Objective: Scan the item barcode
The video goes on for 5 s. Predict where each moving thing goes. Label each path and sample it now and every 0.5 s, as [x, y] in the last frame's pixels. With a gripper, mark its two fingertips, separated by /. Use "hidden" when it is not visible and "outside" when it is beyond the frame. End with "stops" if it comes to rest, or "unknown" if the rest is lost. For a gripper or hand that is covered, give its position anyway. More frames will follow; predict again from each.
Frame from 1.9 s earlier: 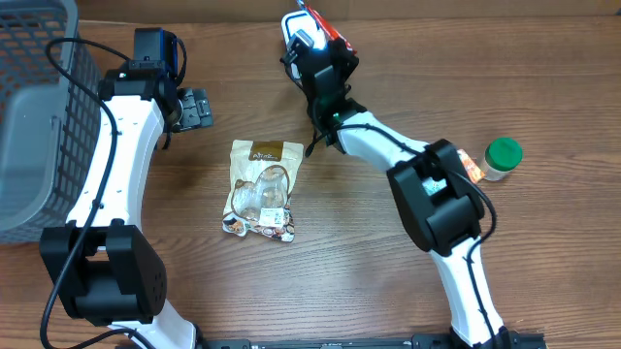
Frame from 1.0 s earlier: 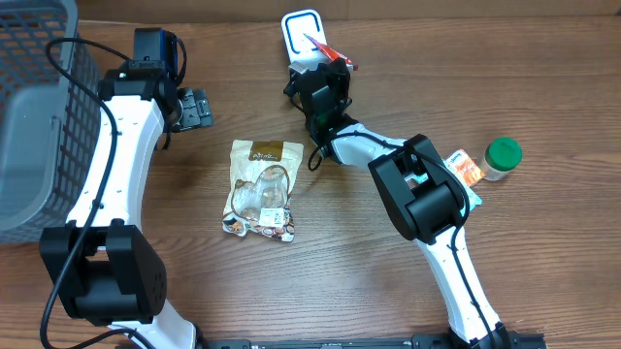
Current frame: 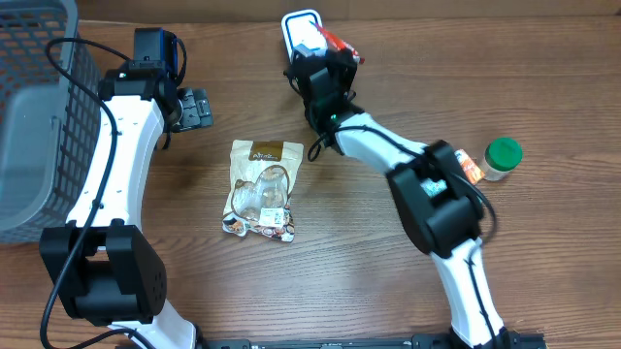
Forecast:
red stick packet: [338, 43] [374, 88] [430, 180] [453, 181] stops
beige and brown snack pouch: [262, 190] [262, 190] [262, 190] [262, 190] [262, 190] [262, 190] [262, 190] [262, 190] [262, 190] [298, 189] [320, 189]
robot's left gripper: [151, 123]/[200, 114] [151, 123]/[200, 114] [151, 123]/[200, 114] [151, 123]/[200, 114] [151, 123]/[200, 114] [151, 123]/[200, 114] [151, 123]/[200, 114] [174, 141]/[207, 134] [217, 186]/[225, 184] [255, 191]/[266, 191] [269, 191]/[286, 193]
robot's right gripper: [349, 50]/[349, 50] [386, 121]/[386, 121] [432, 177]/[432, 177] [452, 180]/[452, 180] [429, 176]/[455, 177] [343, 154]/[367, 157] [280, 171]/[312, 171] [273, 179]/[313, 179] [279, 181]/[320, 181] [315, 175]/[356, 181] [321, 170]/[362, 178]

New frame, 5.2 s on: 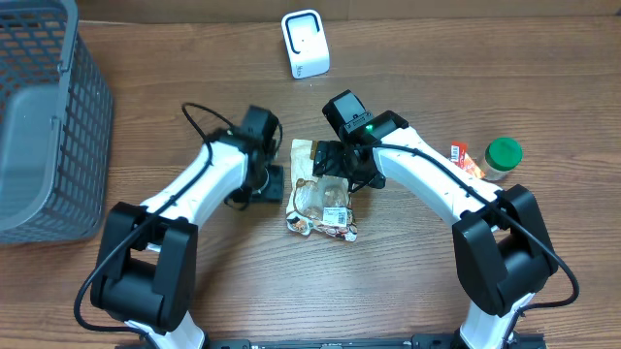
beige and brown snack pouch: [323, 189] [324, 189] [325, 189] [324, 185] [307, 171] [302, 171] [301, 173] [310, 199] [310, 202] [311, 198] [312, 195]
robot's left gripper: [260, 192]/[281, 193] [271, 189]/[303, 192] [299, 210]/[337, 217] [284, 215]/[323, 220] [247, 199]/[286, 203] [265, 153]/[278, 154] [305, 160]/[309, 160] [318, 194]/[321, 194] [309, 204]/[321, 209] [307, 241]/[317, 245] [269, 223]/[279, 228]
robot's right gripper: [319, 169]/[361, 176] [346, 156]/[387, 168] [373, 158]/[413, 173] [373, 160]/[414, 174] [366, 166]/[407, 179] [346, 169]/[389, 178] [351, 166]/[393, 175] [371, 168]/[414, 178] [372, 171]/[415, 179] [372, 171]/[415, 180] [367, 172]/[409, 181]

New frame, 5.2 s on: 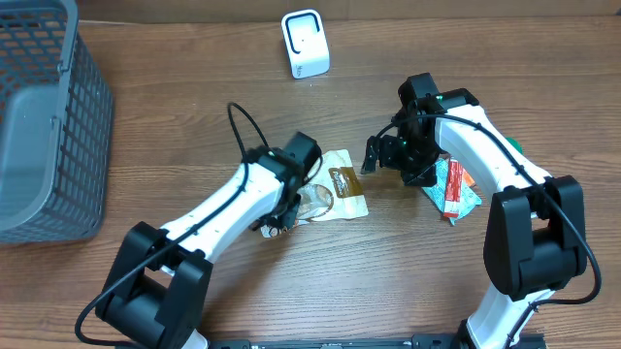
beige and brown snack pouch: [312, 194] [312, 194] [312, 194] [312, 194] [303, 197] [296, 200] [291, 198] [287, 198] stops
robot's left gripper: [262, 209]/[274, 213] [238, 194]/[274, 193] [249, 202]/[281, 198] [251, 204]/[280, 200] [254, 204]/[277, 201] [253, 206]/[276, 203] [254, 206]/[276, 203] [249, 206]/[278, 203] [230, 188]/[261, 182] [185, 164]/[222, 154] [176, 151]/[220, 147]
robot's right gripper: [362, 170]/[402, 180] [321, 179]/[359, 178] [319, 178]/[360, 172] [318, 184]/[358, 178] [309, 191]/[346, 191] [302, 195]/[340, 198] [291, 190]/[322, 195] [298, 203]/[305, 204] [299, 206]/[306, 207] [297, 202]/[303, 203] [296, 200]/[302, 201]

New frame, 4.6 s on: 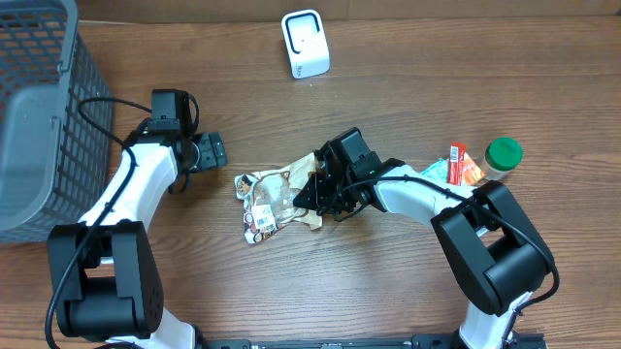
beige and brown snack pouch: [283, 197] [283, 196] [277, 118] [287, 29] [312, 7] [308, 3] [292, 13] [277, 29] [283, 34] [295, 35] [352, 162]
robot's right gripper: [296, 201]/[303, 202] [296, 199]/[302, 200] [308, 125]/[317, 119] [316, 36]/[327, 30] [326, 15]/[333, 11] [312, 2]/outside [306, 23]/[312, 18] [290, 41]/[296, 35] [292, 50]/[298, 44] [331, 69]/[340, 64] [372, 169]/[385, 163]

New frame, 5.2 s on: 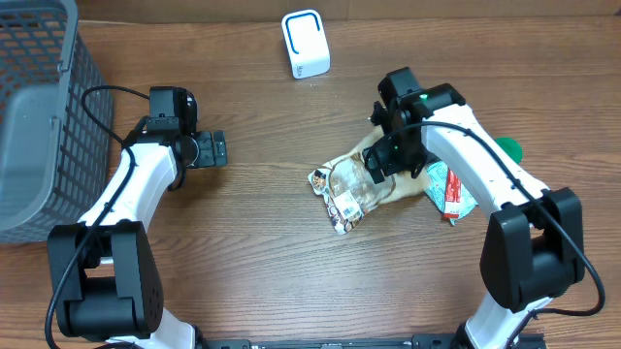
robot's right gripper: [373, 174]/[414, 159] [375, 158]/[418, 147] [375, 158]/[418, 147] [375, 158]/[418, 147] [378, 144]/[425, 131] [415, 139]/[477, 122] [478, 203]/[555, 179] [503, 246]/[582, 230] [524, 289]/[606, 283] [518, 244]/[599, 239] [463, 214]/[533, 195]

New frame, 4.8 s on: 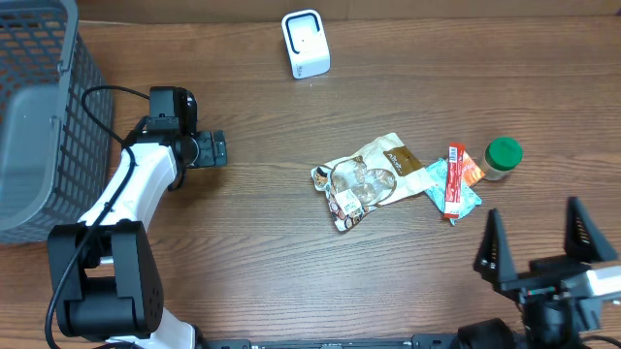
robot's left gripper: [176, 150]/[220, 147] [176, 150]/[220, 147] [176, 150]/[220, 147] [176, 150]/[220, 147] [176, 150]/[220, 147] [176, 150]/[220, 147] [168, 136]/[214, 134] [86, 114]/[160, 111] [96, 175]/[168, 171] [98, 201]/[169, 196] [79, 217]/[163, 221]
robot's right gripper: [488, 225]/[563, 211] [438, 207]/[499, 187] [422, 207]/[477, 187] [411, 213]/[460, 194] stops

